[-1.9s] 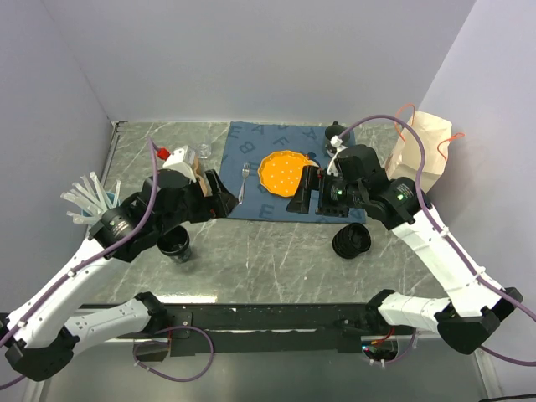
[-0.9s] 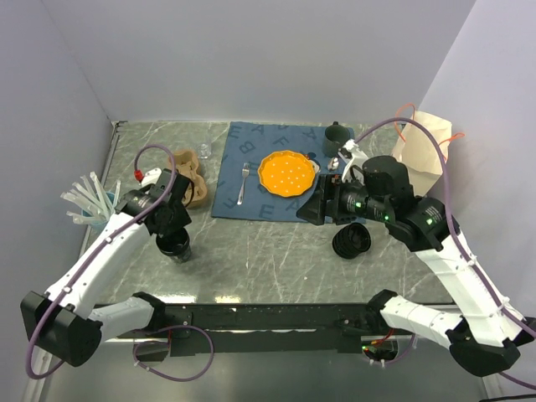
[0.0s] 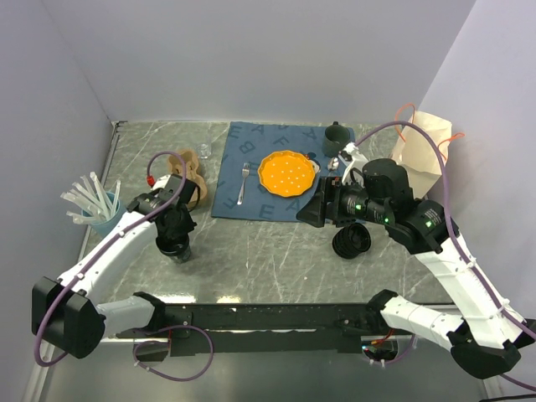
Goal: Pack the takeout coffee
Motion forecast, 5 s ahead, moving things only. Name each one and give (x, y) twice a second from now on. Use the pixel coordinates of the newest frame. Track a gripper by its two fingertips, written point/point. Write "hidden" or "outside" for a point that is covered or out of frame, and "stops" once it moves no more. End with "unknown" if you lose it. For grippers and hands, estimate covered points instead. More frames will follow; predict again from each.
dark translucent cup: (174, 243) (172, 245) (171, 245) (170, 245) (170, 245) (167, 244) (166, 241) (166, 236) (166, 226) (164, 201) (206, 209)
stack of dark cups: (175, 246) (173, 248) (173, 248) (172, 248) (171, 248) (169, 247) (169, 244) (172, 239) (177, 233) stops
robot's left gripper: (183, 232)/(187, 231) (182, 233)/(184, 232) (179, 234)/(184, 232) (179, 231)/(184, 230) (180, 233)/(183, 231) (177, 233)/(179, 232) (175, 231)/(175, 231) (172, 224)/(172, 224) (173, 213)/(173, 213) (171, 190)/(171, 190) (215, 197)/(215, 197)

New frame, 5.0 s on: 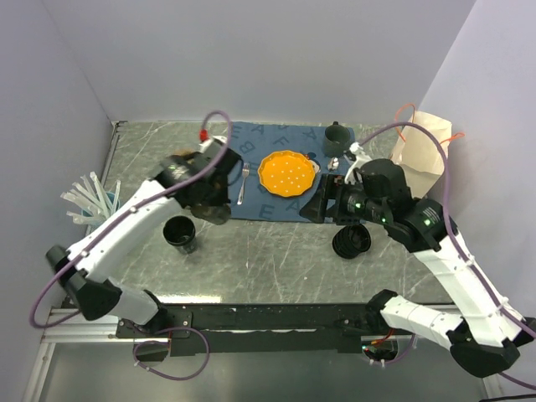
dark translucent cup: (209, 209) (232, 241) (244, 254) (243, 255) (243, 255) (255, 251) (260, 248) stops
robot's left gripper: (219, 199)/(219, 199) (247, 233)/(247, 233) (256, 249)/(263, 251) (232, 232)/(251, 235) (220, 249)/(234, 249) (242, 243)/(245, 243) (238, 229)/(267, 229) (230, 219)/(260, 218) stops
robot's right gripper: (301, 211)/(325, 212) (329, 208)/(354, 213) (338, 208)/(364, 214) (338, 211)/(364, 217) (330, 213)/(356, 219) (335, 222)/(363, 226) (344, 233)/(360, 237) (345, 233)/(354, 234) (346, 236)/(350, 237) stops

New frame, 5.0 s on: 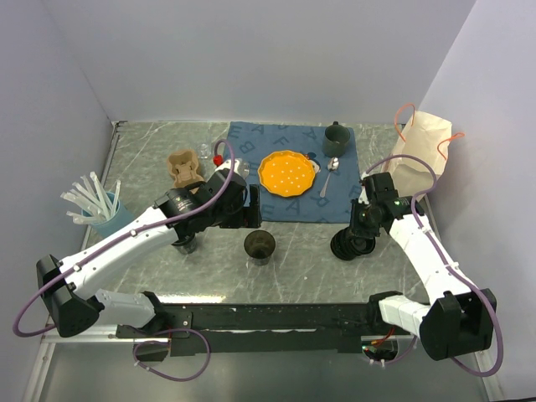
black cup lid: (360, 240) (358, 240) (355, 240) (355, 241) (357, 241) (358, 241) (357, 239) (352, 223) (317, 201) (305, 203) (298, 207)
robot's left gripper: (230, 219)/(260, 219) (229, 219)/(259, 220) (229, 219)/(259, 220) (229, 219)/(259, 220) (229, 219)/(259, 220) (229, 219)/(259, 220) (229, 218)/(258, 219) (236, 213)/(263, 214) (260, 191)/(275, 190) (263, 190)/(273, 203) (277, 186)/(284, 199)
robot's right gripper: (348, 236)/(351, 236) (347, 235)/(349, 236) (345, 235)/(350, 236) (345, 235)/(349, 235) (345, 237)/(347, 237) (346, 235)/(350, 236) (347, 237)/(350, 237) (346, 217)/(347, 217) (317, 202)/(317, 202) (313, 200)/(312, 199) (305, 208)/(305, 208)

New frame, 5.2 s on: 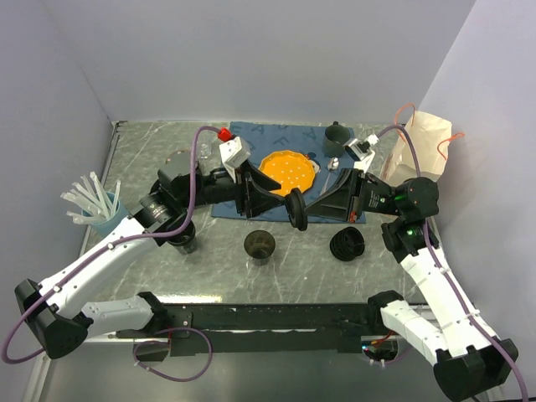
black cup lid: (296, 209) (296, 209) (295, 209) (291, 208) (268, 213) (262, 238) (260, 242) (260, 244) (260, 244) (260, 244) (264, 239)
robot's left gripper: (280, 186)/(285, 200) (284, 193)/(288, 203) (289, 198)/(290, 200) (283, 199)/(283, 199) (251, 213)/(251, 213) (251, 239)/(251, 239) (249, 241)/(249, 241) (246, 243)/(249, 243) (244, 235)/(256, 234) (243, 243)/(258, 240) (242, 245)/(258, 243)
robot's right gripper: (304, 209)/(304, 209) (301, 208)/(300, 208) (301, 207)/(300, 207) (301, 205)/(297, 203) (309, 193)/(326, 196) (320, 206)/(344, 208) (323, 211)/(349, 211) (324, 212)/(350, 212) (317, 214)/(341, 214) (284, 235)/(300, 236) (281, 235)/(296, 236)

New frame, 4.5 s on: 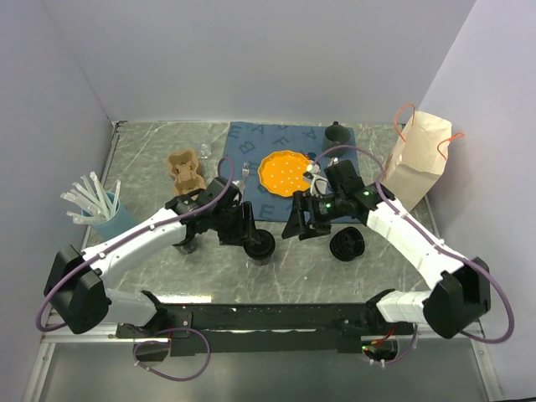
dark translucent cup: (260, 248) (265, 244) (265, 244) (267, 244) (268, 245) stops
black cup lid: (260, 244) (265, 239) (265, 239) (266, 240) stops
robot's left gripper: (243, 244)/(259, 241) (242, 244)/(258, 242) (243, 241)/(259, 239) (245, 240)/(261, 239) (250, 241)/(264, 241) (254, 240)/(267, 239) stops
robot's right gripper: (283, 235)/(299, 237) (281, 235)/(296, 236) (281, 234)/(296, 234) (282, 236)/(297, 235) (281, 235)/(296, 235) (282, 234)/(295, 234) (284, 229)/(294, 230) (281, 229)/(287, 231) (282, 232)/(283, 232) (283, 228)/(288, 230) (285, 234)/(289, 235)

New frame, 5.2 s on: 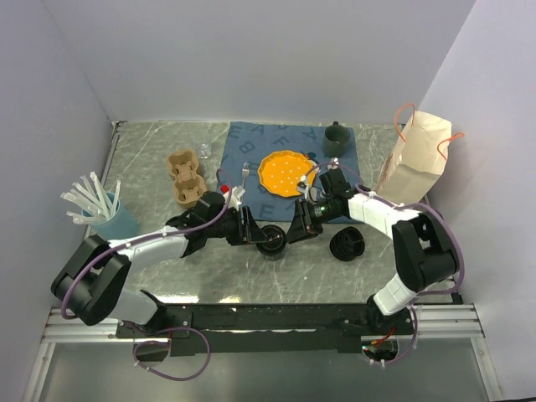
dark translucent cup: (271, 244) (273, 243) (276, 242) (280, 242) stops
black cup lid: (271, 240) (273, 239) (276, 238) (280, 238) (281, 239) stops
robot's left gripper: (258, 242)/(267, 241) (260, 241)/(268, 240) (264, 238)/(272, 238) (268, 237)/(276, 238) (270, 237)/(277, 238) stops
robot's right gripper: (285, 240)/(288, 241) (286, 241)/(289, 242) (286, 217)/(292, 218) (289, 223)/(293, 225) (292, 230)/(295, 231) (294, 233)/(295, 234) (296, 235)/(298, 237) (294, 219)/(298, 221) (290, 227)/(293, 229) (291, 229)/(292, 230) (296, 220)/(301, 223)

